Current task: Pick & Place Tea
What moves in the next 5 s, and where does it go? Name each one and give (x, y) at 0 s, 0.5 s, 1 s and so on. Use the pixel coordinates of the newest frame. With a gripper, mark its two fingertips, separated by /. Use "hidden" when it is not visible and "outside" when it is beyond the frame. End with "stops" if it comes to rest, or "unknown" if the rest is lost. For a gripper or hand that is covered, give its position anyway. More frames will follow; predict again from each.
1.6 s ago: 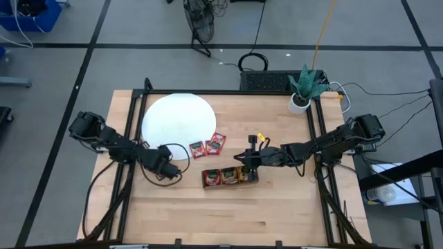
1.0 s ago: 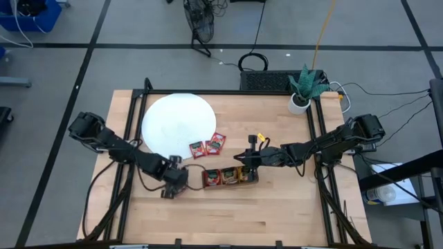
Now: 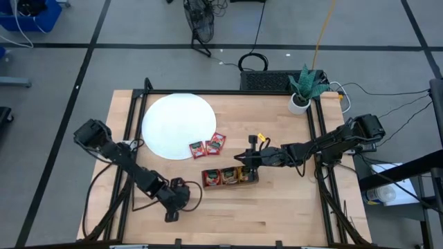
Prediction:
red tea packet: hidden hidden (183, 185) (184, 181) (185, 177) (187, 178) (188, 179) hidden hidden (202, 146) (204, 142)
robot's left gripper: (182, 205)/(182, 206) (176, 201)/(176, 201) (178, 190)/(178, 190) (169, 183)/(169, 183) (176, 174)/(176, 174) (184, 178)/(186, 186) (184, 176)/(188, 183) (183, 179)/(186, 187) (180, 176)/(181, 177) (193, 145)/(193, 146) (198, 138)/(198, 139)
robot's right gripper: (233, 157)/(233, 157) (233, 157)/(233, 157) (233, 157)/(233, 157) (233, 157)/(233, 157) (233, 157)/(233, 157) (233, 157)/(233, 157) (233, 157)/(233, 157) (233, 157)/(233, 157) (233, 157)/(233, 157) (226, 144)/(226, 144) (220, 134)/(220, 131)

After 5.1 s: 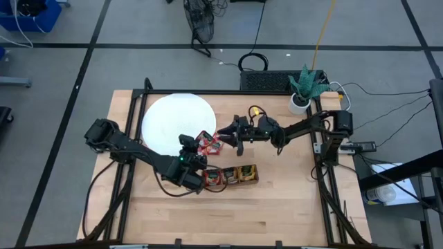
red tea packet: (204, 140) (207, 145) (209, 149) (212, 172) (209, 177) stops
robot's left gripper: (199, 138)/(199, 139) (201, 138)/(201, 139) (204, 143)/(204, 145) (197, 145)/(198, 150) (195, 142)/(196, 146) stops
robot's right gripper: (217, 136)/(217, 132) (212, 141)/(212, 136) (212, 141)/(212, 141) (216, 174)/(216, 174) (213, 180)/(213, 180) (211, 176)/(211, 176) (210, 175)/(209, 170) (210, 170)/(209, 163) (215, 143)/(216, 137) (221, 131)/(222, 126) (221, 141)/(222, 134)

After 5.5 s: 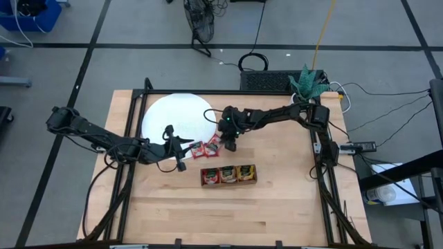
red tea packet: (214, 143) (206, 141) (203, 131) (200, 129) (208, 121) (215, 116) (215, 116) (215, 116) (215, 116) (205, 117) hidden
robot's left gripper: (195, 140)/(196, 144) (195, 140)/(196, 144) (195, 140)/(196, 144) (195, 140)/(196, 144) (196, 140)/(197, 144) (194, 127)/(197, 131) (203, 113)/(207, 120) (207, 111)/(212, 120) (209, 114)/(211, 117) (205, 115)/(205, 115) (195, 130)/(195, 130)
robot's right gripper: (220, 143)/(220, 139) (216, 139)/(216, 139) (210, 129)/(210, 129) (206, 129)/(206, 129) (218, 117)/(218, 117) (222, 116)/(222, 116) (222, 115)/(222, 115) (221, 116)/(221, 116) (221, 116)/(221, 116) (220, 119)/(220, 119) (210, 129)/(210, 129)

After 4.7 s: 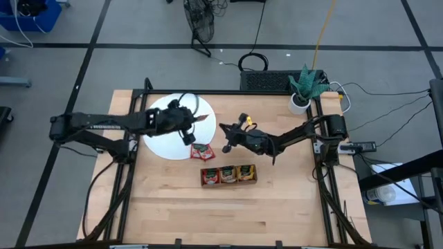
red tea packet: (200, 118) hidden hidden hidden hidden hidden (207, 177) (209, 177) stops
robot's left gripper: (198, 118)/(198, 118) (198, 135)/(198, 135) (200, 135)/(200, 135) (201, 136)/(201, 136) (195, 126)/(195, 126) (193, 118)/(194, 120) (193, 124)/(194, 125) stops
robot's right gripper: (219, 123)/(219, 123) (206, 131)/(206, 128) (203, 139)/(203, 132) (202, 135)/(202, 134) (204, 145)/(204, 145) (208, 177)/(208, 177) (208, 178)/(208, 178) (212, 178)/(212, 178) (216, 183)/(216, 183) (214, 176)/(214, 176) (215, 175)/(215, 175)

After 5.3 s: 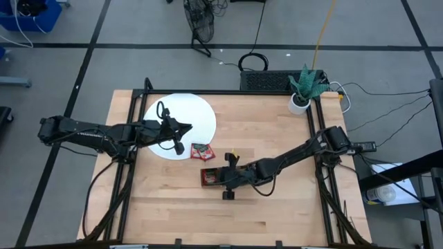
beige tea packet: hidden hidden hidden hidden hidden (233, 187) (232, 193) (230, 199) (228, 199) stops
robot's right gripper: (215, 176)/(215, 176) (215, 178)/(215, 177) (211, 181)/(211, 173) (224, 192)/(222, 184) (235, 200)/(232, 194) (236, 191)/(234, 185) (234, 186)/(232, 180) (230, 199)/(229, 192) (231, 205)/(230, 196) (232, 203)/(232, 203) (227, 204)/(226, 202)

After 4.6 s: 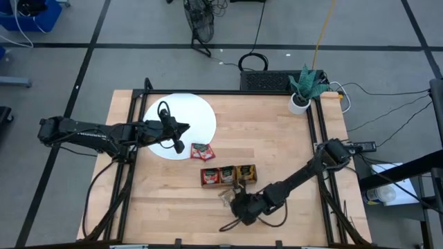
beige tea packet: (228, 198) (227, 198) hidden hidden hidden (226, 167) (226, 167) (226, 167) (226, 167) hidden (226, 167)
robot's right gripper: (232, 201)/(232, 201) (226, 206)/(225, 202) (227, 205)/(224, 198) (225, 199)/(225, 199) (224, 164)/(224, 164) (219, 168)/(220, 168) (218, 172)/(220, 168) (221, 169)/(224, 164) (224, 170)/(224, 170) stops

